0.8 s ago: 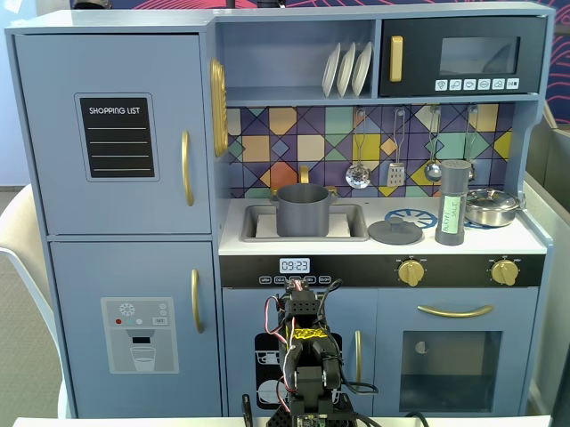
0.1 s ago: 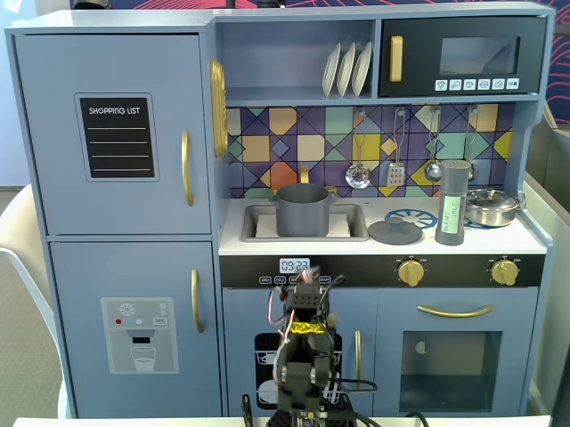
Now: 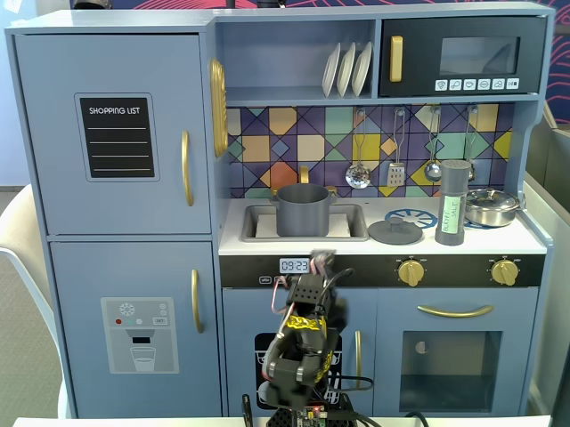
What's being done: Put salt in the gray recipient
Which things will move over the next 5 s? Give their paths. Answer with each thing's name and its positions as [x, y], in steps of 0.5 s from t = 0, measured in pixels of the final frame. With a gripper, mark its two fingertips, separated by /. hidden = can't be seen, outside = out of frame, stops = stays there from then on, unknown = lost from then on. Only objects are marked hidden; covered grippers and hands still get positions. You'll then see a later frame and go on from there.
gray salt shaker with green label: [452, 203] [452, 203] [452, 203] [452, 203] [450, 200] [437, 184] [397, 169] [316, 153] [278, 141] [274, 145] [276, 152]
black robot gripper: [331, 294]/[338, 294] [401, 232]/[421, 233] [417, 210]/[449, 208] [431, 204]/[464, 205] [439, 196]/[473, 199] [428, 180]/[459, 185] [390, 169]/[413, 166] [313, 164]/[322, 141] [273, 154]/[290, 128] [266, 156]/[287, 136] [267, 162]/[288, 143]

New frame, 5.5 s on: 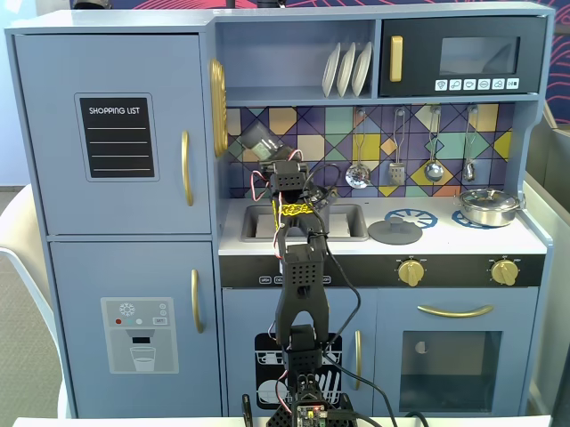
gray salt shaker with green label: [277, 158] [281, 149] [300, 145] [381, 160] [438, 178] [451, 195] [454, 202] stops
black robot gripper: [268, 167]/[289, 149] [275, 161]/[291, 138] [300, 159]/[302, 132] [376, 164]/[394, 153] [428, 175]/[458, 175] [441, 192]/[471, 192] [443, 197]/[474, 197] [443, 208]/[476, 209] [384, 227]/[403, 229] [321, 274]/[330, 275] [298, 304]/[304, 304]

